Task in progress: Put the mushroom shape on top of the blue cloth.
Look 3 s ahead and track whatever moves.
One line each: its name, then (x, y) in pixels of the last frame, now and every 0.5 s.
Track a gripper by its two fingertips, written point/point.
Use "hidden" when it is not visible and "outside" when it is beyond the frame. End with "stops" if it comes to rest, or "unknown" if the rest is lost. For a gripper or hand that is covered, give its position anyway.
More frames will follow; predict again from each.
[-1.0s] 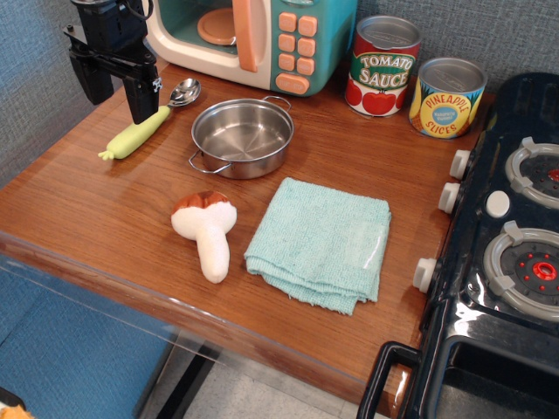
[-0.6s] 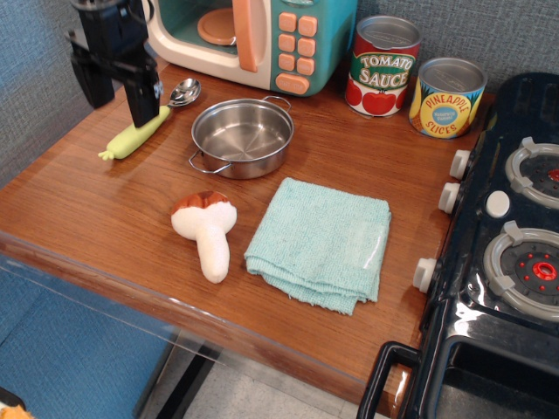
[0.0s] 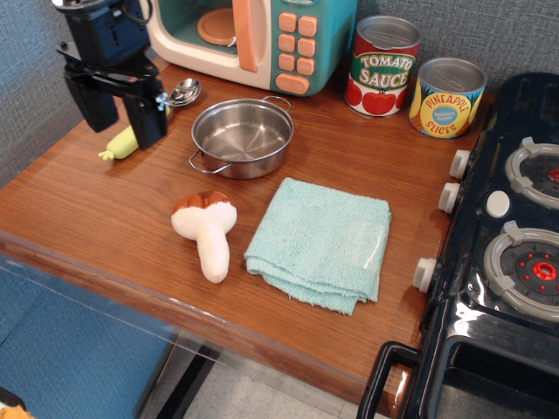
plush mushroom with brown cap: (206, 230) (210, 228) (226, 223) (214, 181) (261, 190) (266, 213) (285, 222)
black robot gripper: (104, 127)/(153, 143) (168, 187)/(221, 212) (201, 199)/(252, 230) (189, 155)/(240, 182) (238, 164)/(289, 192) (243, 185)/(297, 217) (238, 180)/(290, 209)

